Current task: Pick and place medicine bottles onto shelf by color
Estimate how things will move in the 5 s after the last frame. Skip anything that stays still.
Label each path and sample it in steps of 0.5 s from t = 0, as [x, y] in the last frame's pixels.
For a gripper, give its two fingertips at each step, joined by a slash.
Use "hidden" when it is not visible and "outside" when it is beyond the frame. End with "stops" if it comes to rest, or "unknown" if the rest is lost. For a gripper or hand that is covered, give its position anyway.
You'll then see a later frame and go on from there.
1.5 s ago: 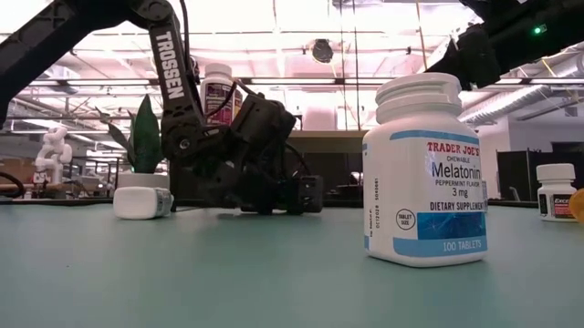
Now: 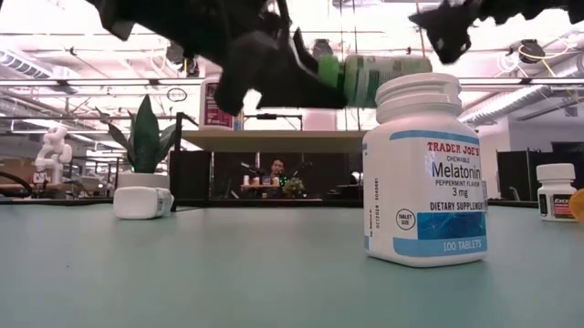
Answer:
green caffeine bottle: [376, 81] [367, 79] [358, 77] [356, 72] [359, 65] [364, 61] [375, 64] [386, 67] [382, 67] [378, 68] [374, 69]
robot's left gripper: [343, 91]/[345, 106] [327, 80]/[321, 99] [330, 80]/[322, 100] [329, 86]/[323, 106] [320, 84]/[337, 82] [316, 90]/[338, 84] [306, 55]/[326, 38] [308, 53]/[326, 38] [309, 53]/[325, 40] [307, 58]/[324, 45] [315, 50]/[331, 33]
robot's right gripper: outside/[409, 18] outside/[378, 62] [382, 42]/[358, 100] [382, 54]/[361, 93] [361, 67]/[346, 93] [359, 80]/[355, 91] [378, 108]/[378, 114] [381, 82]/[378, 92] [381, 78]/[378, 93] [381, 84]/[371, 100] [374, 80]/[365, 97]

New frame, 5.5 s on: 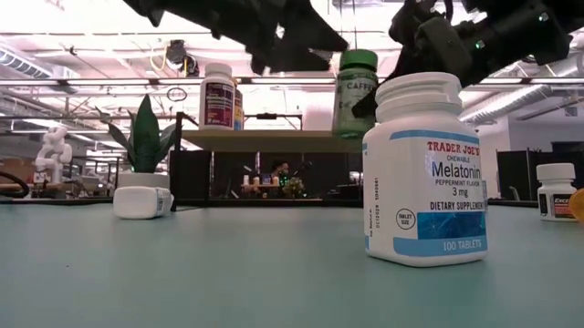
green caffeine bottle: [354, 94] [349, 101] [344, 109] [340, 113] [340, 114] [346, 113] [351, 112] [342, 110] [303, 89] [291, 32] [277, 46]
robot's left gripper: [330, 68]/[347, 50] [336, 83]/[351, 63] [344, 83]/[357, 61] [350, 81]/[361, 65] [350, 82]/[359, 69] [348, 87]/[357, 75] [348, 86]/[356, 74] [343, 82]/[352, 68] [304, 62]/[310, 50] [289, 9]/outside [275, 27]/[281, 21]
robot's right gripper: [353, 113]/[355, 121] [345, 147]/[345, 147] [338, 132]/[337, 135] [339, 133]/[338, 136] [339, 134]/[338, 136] [345, 140]/[343, 142] [364, 128]/[360, 133] [357, 112]/[353, 121] [375, 61]/[369, 84] [412, 98]/[399, 121] [408, 89]/[395, 115]

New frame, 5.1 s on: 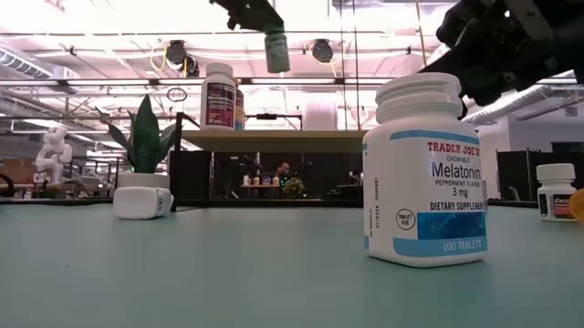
green caffeine bottle: [276, 49] [280, 89] [277, 111] [273, 117] stops
robot's left gripper: [276, 31]/[282, 25] [283, 76]/[290, 73] [279, 95]/[287, 92] [275, 101]/[283, 97] [277, 108]/[285, 105] [279, 104]/[285, 102] [277, 85]/[286, 84] [259, 10]/[265, 2] [256, 31]/[251, 19] [274, 35]/[266, 17] [286, 53]/[274, 31]
robot's right gripper: [405, 86]/[393, 112] [401, 83]/[391, 109] [402, 87]/[392, 112] [403, 87]/[392, 113] [402, 87]/[392, 113] [403, 88]/[392, 113] [402, 87]/[392, 113] [399, 80]/[389, 105] [444, 45]/[407, 85] [416, 95]/[395, 121] [508, 109]/[437, 150]

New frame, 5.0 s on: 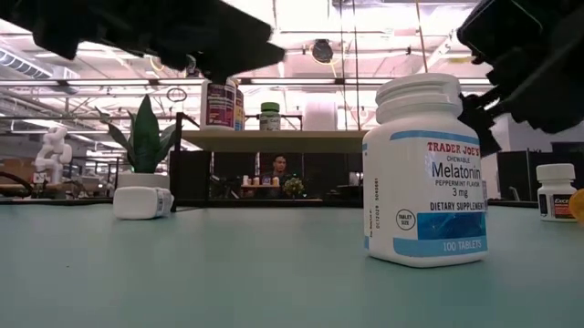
white melatonin bottle with blue label: [424, 172] [415, 170] [369, 169] [369, 169] [369, 169] [362, 171] [376, 171] [391, 171] [401, 172] [399, 176] [387, 175]
robot's left gripper: [286, 53]/[274, 31] [335, 35]/outside [354, 45]/outside [354, 77]/[360, 19] [363, 92]/[370, 43] [324, 155]/[320, 146] [333, 148]/[339, 132] [346, 172]/[361, 160] [354, 162]/[379, 143] stops
robot's right gripper: [508, 109]/[437, 150] [467, 168]/[397, 183] [482, 206]/[389, 213] [452, 220]/[381, 220] [452, 223]/[381, 221] [452, 168]/[388, 189] [409, 24]/[367, 92] [399, 8]/[376, 83] [410, 57]/[395, 108] [385, 102]/[380, 132] [378, 129]/[368, 145]

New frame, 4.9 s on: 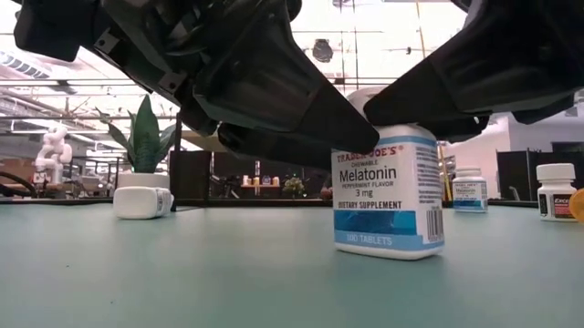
white melatonin bottle with blue label: [386, 176] [393, 171] [390, 170] [381, 155] [378, 155] [366, 165] [360, 167] [360, 166] [360, 164] [331, 119] [298, 78]
robot's left gripper: [353, 165]/[377, 144] [356, 167]/[372, 146] [356, 200]/[361, 190] [395, 169]/[410, 149] [393, 172]/[402, 162] [367, 172]/[385, 175] [363, 171]/[381, 174] [364, 167]/[383, 168] [364, 171]/[384, 170] [273, 122]/[289, 113] [245, 191]/[265, 193]
robot's right gripper: [378, 129]/[368, 145] [396, 105]/[367, 127] [382, 103]/[354, 123] [378, 86]/[349, 109] [378, 76]/[348, 102] [340, 76]/[339, 98] [344, 93]/[344, 115] [340, 121]/[343, 137] [341, 122]/[342, 133] [314, 48]/[313, 66] [287, 55]/[290, 62]

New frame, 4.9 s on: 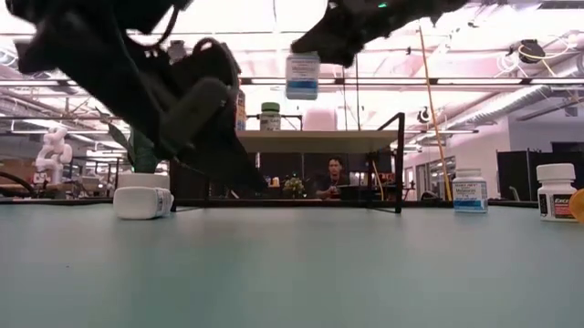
white melatonin bottle with blue label: [302, 74] [280, 97] [267, 114] [268, 118] [268, 118] [268, 118] [268, 118] [268, 118] [268, 118] [268, 118] hidden
white square medicine bottle: [142, 203] [142, 203] [142, 203] [142, 203] [142, 203] [142, 203] [142, 203] [145, 203] [175, 189] [232, 155] [276, 119]
robot's left gripper: [245, 186]/[265, 189] [253, 200]/[271, 200] [256, 197]/[274, 197] [256, 197]/[274, 197] [255, 198]/[277, 193] [200, 142]/[220, 122] [137, 184]/[174, 177] [130, 210]/[168, 211] [148, 211]/[173, 212] [236, 157]/[253, 151] [266, 138]/[283, 148]
robot's right gripper: [292, 48]/[295, 58] [269, 88]/[273, 92] [256, 101]/[260, 106] [258, 105]/[263, 110] [264, 79]/[268, 87] [305, 47]/[310, 59] [353, 23]/[349, 55] [354, 7]/[349, 41] [354, 10]/[350, 45] [338, 56]/[341, 87] [310, 63]/[316, 112]

